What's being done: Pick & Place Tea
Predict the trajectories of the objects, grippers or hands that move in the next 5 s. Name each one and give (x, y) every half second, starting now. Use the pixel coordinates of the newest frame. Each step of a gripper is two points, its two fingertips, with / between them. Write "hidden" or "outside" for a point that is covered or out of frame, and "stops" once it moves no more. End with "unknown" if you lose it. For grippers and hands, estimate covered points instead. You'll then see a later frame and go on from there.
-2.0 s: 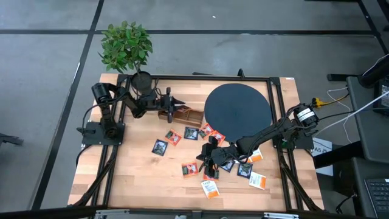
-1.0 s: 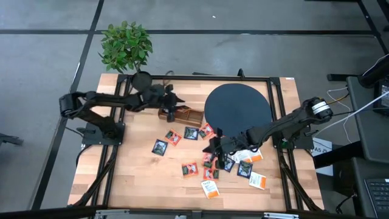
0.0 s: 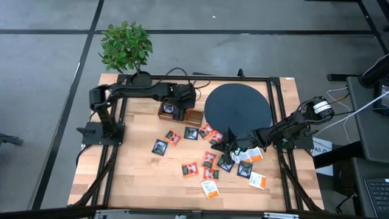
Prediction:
robot's left gripper: (187, 102)/(186, 109) (185, 103)/(183, 109) (185, 105)/(184, 109) (182, 108)/(182, 108) (185, 107)/(185, 107) (182, 102)/(182, 102) (181, 105)/(181, 105) stops

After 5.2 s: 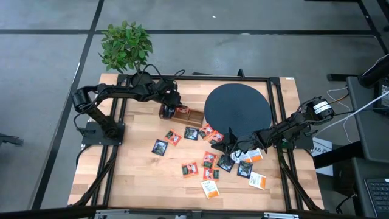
robot's left gripper: (182, 105)/(181, 107) (183, 99)/(182, 103) (183, 106)/(182, 110) (182, 128)/(182, 129) (185, 143)/(185, 143) (187, 151)/(187, 151) stops
robot's right gripper: (211, 147)/(211, 147) (211, 147)/(211, 147) (211, 147)/(211, 147) (209, 153)/(209, 153) (212, 166)/(212, 166) (230, 164)/(230, 164) (244, 162)/(244, 162) (247, 160)/(247, 160) (248, 158)/(251, 155) (245, 155)/(249, 150) (245, 156)/(249, 152)

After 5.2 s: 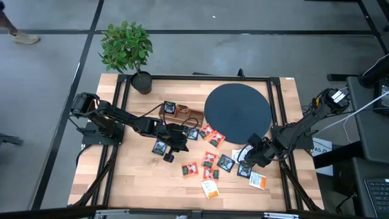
white tea packet: (239, 157) (239, 157) (238, 157) (237, 158) (235, 158) (233, 156) (233, 150) (234, 141) (229, 137) (224, 137) (224, 137)
white tea packet: (244, 156) (244, 156) (243, 156) (242, 157) (240, 157) (238, 156) (238, 152) (232, 150) stops
robot's left gripper: (188, 151)/(188, 151) (188, 151)/(188, 152) (188, 152)/(188, 152) (188, 151)/(188, 152) (188, 151)/(188, 152) (188, 151)/(188, 152) (194, 146)/(193, 148) (202, 138)/(200, 146) (205, 133)/(203, 142) (208, 129)/(207, 139) (213, 129)/(212, 138)
robot's right gripper: (245, 156)/(249, 152) (243, 157)/(248, 153) (242, 161)/(246, 157) (241, 161)/(245, 158) (242, 159)/(243, 159) (242, 154)/(242, 154) (242, 148)/(242, 148) (239, 143)/(239, 143) (234, 138)/(234, 138) stops

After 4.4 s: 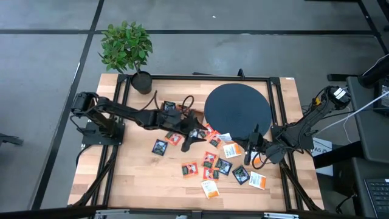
white tea packet: (224, 137) (224, 137) (223, 137) (223, 137) (219, 134) (212, 129) (204, 124) (201, 117) (198, 110) stops
robot's left gripper: (208, 130)/(206, 140) (211, 130)/(210, 138) (218, 131)/(217, 140) (221, 132)/(219, 141) (220, 136)/(220, 139) (219, 138)/(218, 138) (201, 126)/(201, 126) (192, 106)/(192, 106) stops
robot's right gripper: (232, 139)/(232, 139) (232, 139)/(232, 139) (232, 139)/(232, 139) (232, 139)/(232, 139) (232, 139)/(232, 139) (231, 140)/(232, 139) (230, 144)/(232, 138) (226, 144)/(226, 144) (221, 143)/(221, 143) stops

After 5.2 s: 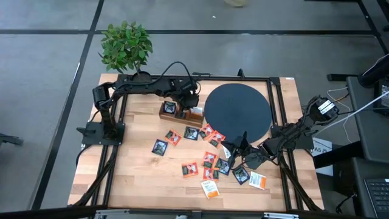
robot's left gripper: (193, 109)/(193, 109) (193, 108)/(193, 108) (193, 108)/(193, 108) (193, 108)/(193, 109) (194, 103)/(193, 106) (193, 97)/(193, 100) (182, 105)/(182, 106) (175, 125)/(175, 126) (171, 132)/(171, 133) stops

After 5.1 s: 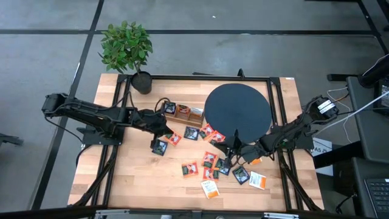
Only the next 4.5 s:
robot's left gripper: (174, 133)/(174, 133) (174, 135)/(174, 136) (178, 136)/(179, 137) (178, 132)/(180, 135) (178, 131)/(180, 135) (179, 130)/(180, 134) (179, 130)/(180, 134) (179, 133)/(181, 137) (182, 131)/(185, 135) (183, 129)/(186, 133)
robot's right gripper: (213, 145)/(214, 144) (212, 144)/(212, 143) (205, 145)/(205, 145) (196, 137)/(196, 137) stops

